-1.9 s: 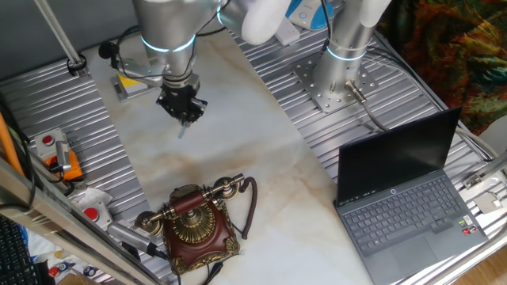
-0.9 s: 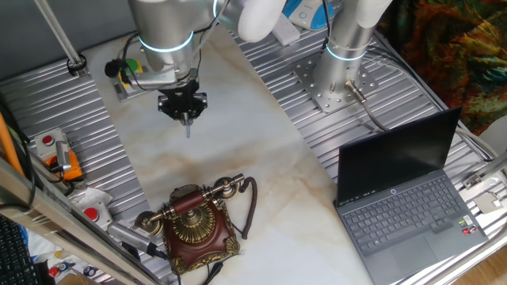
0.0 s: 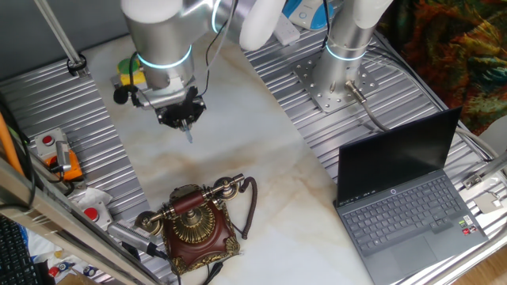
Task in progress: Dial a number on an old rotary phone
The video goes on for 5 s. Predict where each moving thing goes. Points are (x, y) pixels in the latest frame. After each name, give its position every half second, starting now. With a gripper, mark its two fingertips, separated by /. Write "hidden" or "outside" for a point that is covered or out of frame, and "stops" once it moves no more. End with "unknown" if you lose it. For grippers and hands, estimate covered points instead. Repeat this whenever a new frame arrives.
thin gray stylus: (188, 133) (185, 141) (184, 153) stops
gripper: (187, 127)/(184, 128) (184, 137)/(181, 138) (183, 148)/(180, 149) stops

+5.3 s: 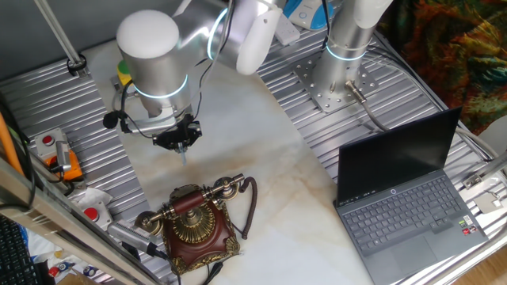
thin gray stylus: (182, 154) (179, 160) (176, 168) (175, 176) (173, 181) stops
gripper: (183, 149)/(180, 150) (180, 154)/(177, 155) (176, 164)/(174, 165) (174, 171)/(172, 172) stops

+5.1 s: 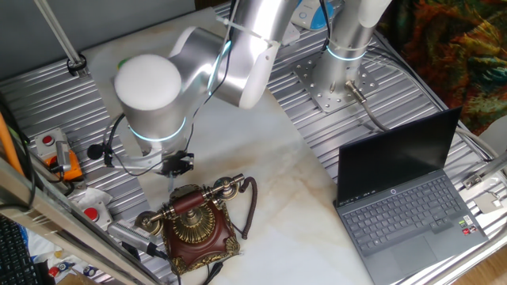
thin gray stylus: (171, 182) (172, 180) (172, 178) (173, 173) (175, 167) (177, 161) (178, 158) (179, 156) (180, 154) stops
gripper: (173, 174)/(170, 174) (174, 173)/(171, 173) (173, 172)/(170, 172) (175, 165)/(172, 165) (176, 161)/(173, 161) (180, 153)/(177, 152) (180, 152)/(177, 152) (182, 149)/(179, 149) stops

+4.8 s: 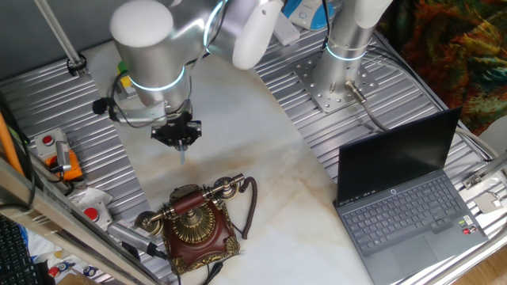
thin gray stylus: (182, 152) (184, 153) (183, 157) (180, 166) (175, 180) (173, 188) (174, 188) (173, 189) stops
gripper: (184, 148)/(181, 148) (184, 148)/(181, 149) (183, 152)/(180, 153) (179, 160)/(177, 161) (174, 173)/(172, 174) (173, 178)/(170, 179) stops

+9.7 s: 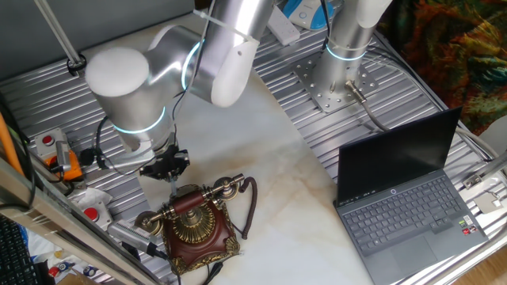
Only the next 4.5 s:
thin gray stylus: (173, 184) (173, 184) (173, 184) (174, 187) (176, 192) (179, 189) stops

